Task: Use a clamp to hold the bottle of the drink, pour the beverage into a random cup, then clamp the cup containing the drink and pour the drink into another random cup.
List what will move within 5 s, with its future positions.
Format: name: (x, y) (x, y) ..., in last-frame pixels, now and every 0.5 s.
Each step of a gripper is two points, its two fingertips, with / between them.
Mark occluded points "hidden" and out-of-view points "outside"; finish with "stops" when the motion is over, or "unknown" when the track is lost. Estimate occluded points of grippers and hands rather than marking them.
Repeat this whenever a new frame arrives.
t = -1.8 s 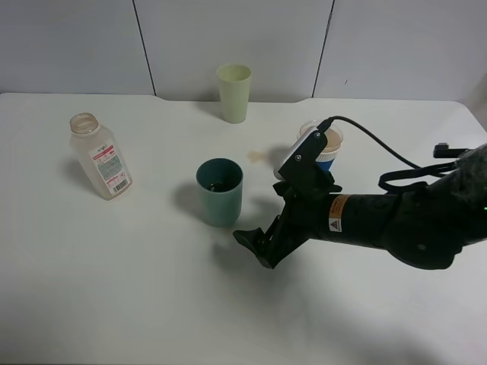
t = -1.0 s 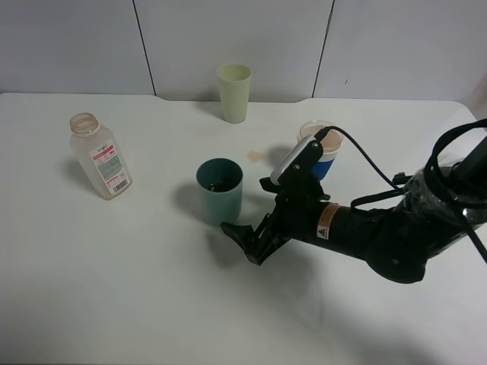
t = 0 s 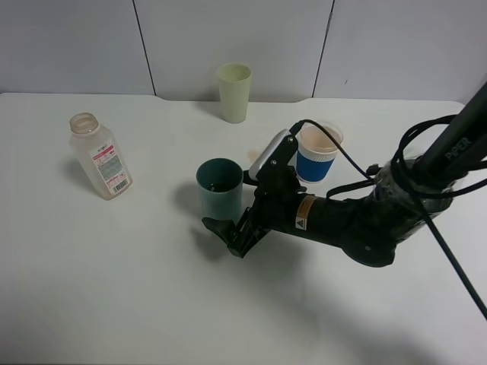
teal cup: (220, 192) (220, 192) (220, 192) (219, 192) (240, 169) (287, 121) (333, 74) (377, 93) (386, 86) (388, 81) (383, 80)
black robot gripper: (202, 220)/(239, 175) (197, 221)/(234, 177) (191, 217)/(228, 174) (190, 209)/(222, 173) (213, 182)/(239, 156) (255, 131)/(282, 109) (296, 81)/(325, 63) (343, 99)/(365, 77) (353, 98)/(372, 75) (358, 97)/(374, 74) (355, 99)/(369, 75)

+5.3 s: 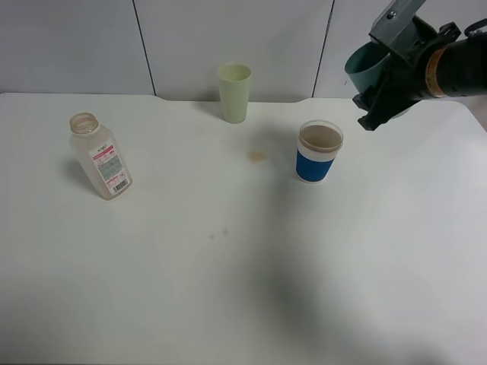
teal cup: (379, 80) (369, 91) (373, 92) (375, 91) (375, 90) stops
black robot gripper: (353, 100)/(366, 75) (347, 114)/(356, 86) (352, 116)/(359, 88) (355, 117)/(360, 88) (357, 118)/(361, 89) (358, 119)/(363, 89) (359, 119)/(363, 90) (362, 120)/(365, 90) (368, 119)/(370, 89) stops

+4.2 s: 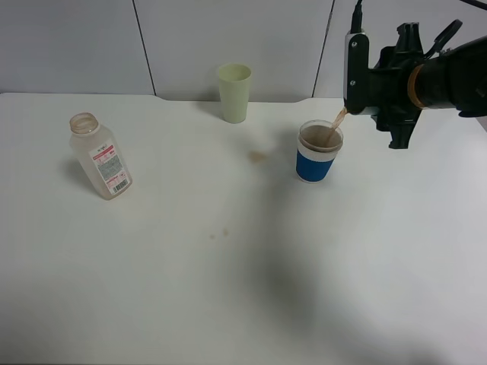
teal cup: (384, 89) (381, 89) (378, 89) (375, 89) (371, 93) (364, 89) (362, 80) (360, 71) (344, 44) (281, 56) (218, 68)
black robot gripper: (371, 118)/(373, 88) (370, 118)/(370, 88) (369, 118)/(368, 88) (369, 118)/(366, 88) (369, 122)/(363, 92) (365, 118)/(356, 89) (358, 108)/(352, 80) (351, 97)/(349, 69) (321, 70)/(330, 43) (255, 79)/(272, 54) (189, 89)/(213, 65)

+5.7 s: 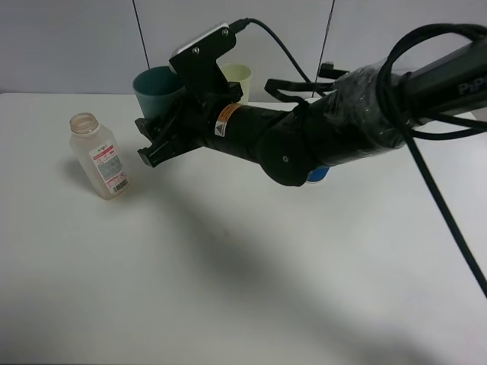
teal cup: (164, 105) (176, 143) (191, 156) (193, 167) stops
black robot gripper: (135, 122)/(164, 96) (152, 156)/(178, 130) (165, 165)/(191, 139) (169, 176)/(194, 150) (165, 172)/(195, 143) (160, 166)/(195, 132) (196, 133)/(228, 103) (241, 95)/(268, 69) (287, 56)/(308, 36) outside outside

